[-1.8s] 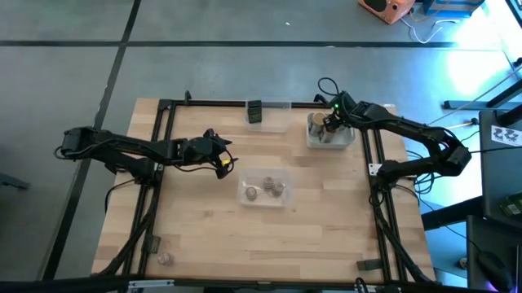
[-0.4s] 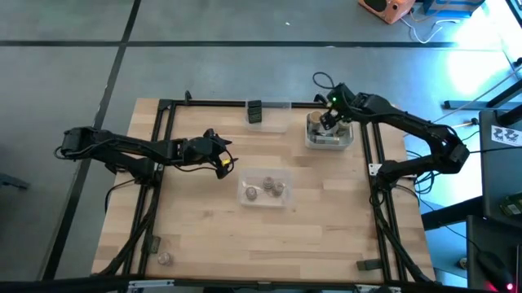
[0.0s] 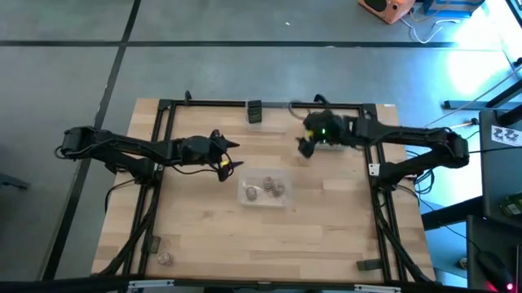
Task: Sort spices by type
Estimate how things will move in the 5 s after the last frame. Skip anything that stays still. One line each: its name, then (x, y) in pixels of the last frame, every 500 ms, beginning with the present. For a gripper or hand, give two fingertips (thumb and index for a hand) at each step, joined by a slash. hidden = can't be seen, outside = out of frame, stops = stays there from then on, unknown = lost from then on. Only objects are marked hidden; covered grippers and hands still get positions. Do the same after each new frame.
robot's left gripper: (240, 147)/(244, 163) (242, 175)/(241, 194) (231, 219)/(226, 241) (202, 252)/(196, 275) (174, 252)/(171, 273) (166, 249)/(165, 269) (164, 250)/(164, 266) (167, 254)/(167, 266) (176, 252)/(176, 262) (212, 230)/(211, 241) (243, 193)/(244, 203)
robot's right gripper: (297, 137)/(307, 124) (287, 180)/(293, 162) (275, 218)/(279, 198) (267, 248)/(269, 227) (263, 251)/(265, 231) (263, 251)/(265, 231) (263, 251)/(265, 231) (263, 251)/(265, 231) (264, 251)/(266, 230) (267, 246)/(269, 225) (276, 235)/(278, 214)

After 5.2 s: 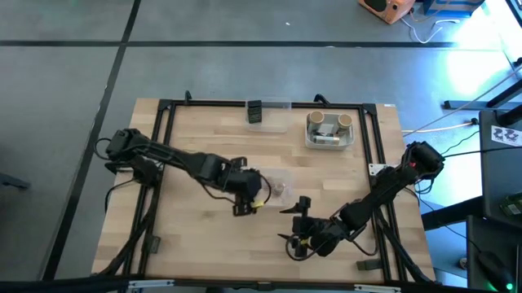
robot's left gripper: (252, 184)/(253, 194) (257, 173)/(258, 183) (256, 175)/(256, 184) (256, 177)/(256, 185) (254, 173)/(254, 188) (232, 188)/(232, 205) (199, 220)/(199, 238) (160, 236)/(167, 252) (148, 240)/(160, 251) (147, 240)/(159, 251) (153, 239)/(163, 251)

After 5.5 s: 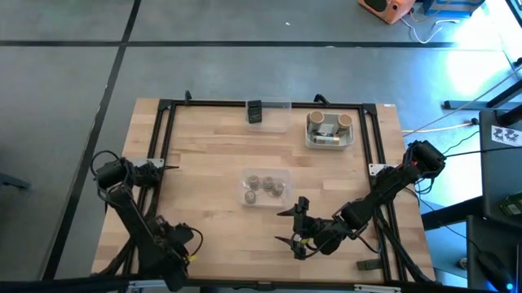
robot's left gripper: (169, 230)/(177, 244) (160, 229)/(173, 239) (161, 229)/(176, 237) (163, 227)/(177, 235) (168, 231)/(178, 238) (180, 230)/(184, 235) (203, 201)/(205, 208) (233, 167)/(234, 173) (256, 131)/(257, 138) (260, 113)/(261, 119) (258, 111)/(258, 117)
robot's right gripper: (275, 236)/(277, 215) (275, 236)/(277, 215) (275, 237)/(277, 215) (275, 237)/(277, 215) (275, 237)/(277, 215) (275, 237)/(277, 215) (275, 236)/(277, 214) (283, 205)/(289, 186) (300, 187)/(307, 170) (308, 170)/(316, 154) (309, 161)/(318, 147)

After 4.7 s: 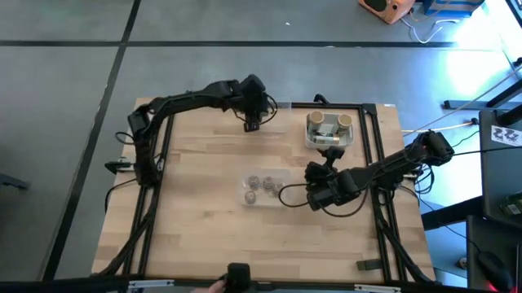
hand on the left: (222, 291)/(223, 282) (219, 288)/(226, 273) (217, 287)/(228, 273) (223, 282)/(229, 270) (225, 291)/(229, 285) outside outside outside outside outside outside
robot's left gripper: (259, 108)/(260, 114) (257, 113)/(258, 119) (257, 119)/(257, 125) (257, 120)/(257, 127) (258, 119)/(258, 129) (260, 158)/(259, 170) (252, 194)/(252, 205) (258, 219)/(257, 232) (263, 223)/(263, 236) (268, 225)/(268, 238) (269, 224)/(268, 237)
robot's right gripper: (309, 164)/(318, 149) (309, 161)/(318, 146) (308, 161)/(318, 147) (307, 162)/(317, 147) (308, 162)/(317, 147) (301, 175)/(310, 160) (290, 192)/(296, 175) (313, 239)/(310, 217) (351, 263)/(349, 241) (371, 273)/(371, 251) (370, 272)/(370, 251)

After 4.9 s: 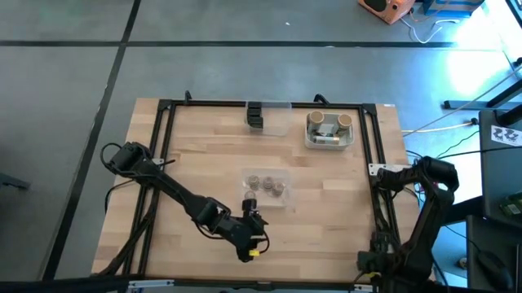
robot's left gripper: (269, 224)/(268, 237) (269, 224)/(268, 237) (268, 224)/(269, 236) (263, 217)/(262, 230) (244, 198)/(242, 211) (231, 165)/(232, 177) (230, 152)/(232, 163) (229, 141)/(233, 151) (228, 137)/(232, 148) (228, 137)/(232, 147) (232, 146)/(232, 146)
robot's right gripper: (371, 273)/(371, 252) (370, 266)/(371, 257) (363, 262)/(363, 254) (331, 222)/(332, 214) (304, 166)/(305, 159) (287, 128)/(289, 121) (284, 111)/(286, 105) (281, 112)/(283, 106) (281, 115)/(283, 107) (285, 115)/(287, 105) (302, 125)/(302, 124)

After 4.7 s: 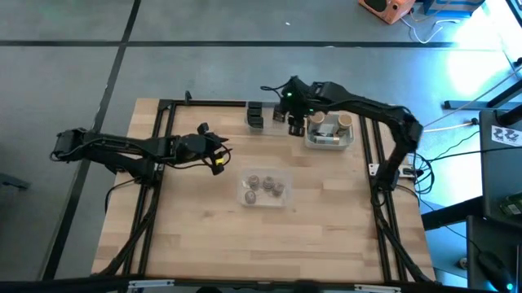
robot's left gripper: (229, 140)/(232, 148) (234, 147)/(234, 148) (227, 146)/(227, 146) (218, 147)/(218, 148) (217, 150)/(217, 151) (212, 154)/(212, 155) (208, 154)/(208, 154) stops
robot's right gripper: (289, 119)/(291, 110) (308, 130)/(308, 129) (319, 137)/(320, 137) (326, 141)/(326, 141) (327, 146)/(327, 145) (328, 146)/(329, 146) (331, 145)/(331, 144) (330, 144)/(330, 144) (330, 144)/(330, 144) (330, 144)/(330, 144) (328, 152)/(328, 151)

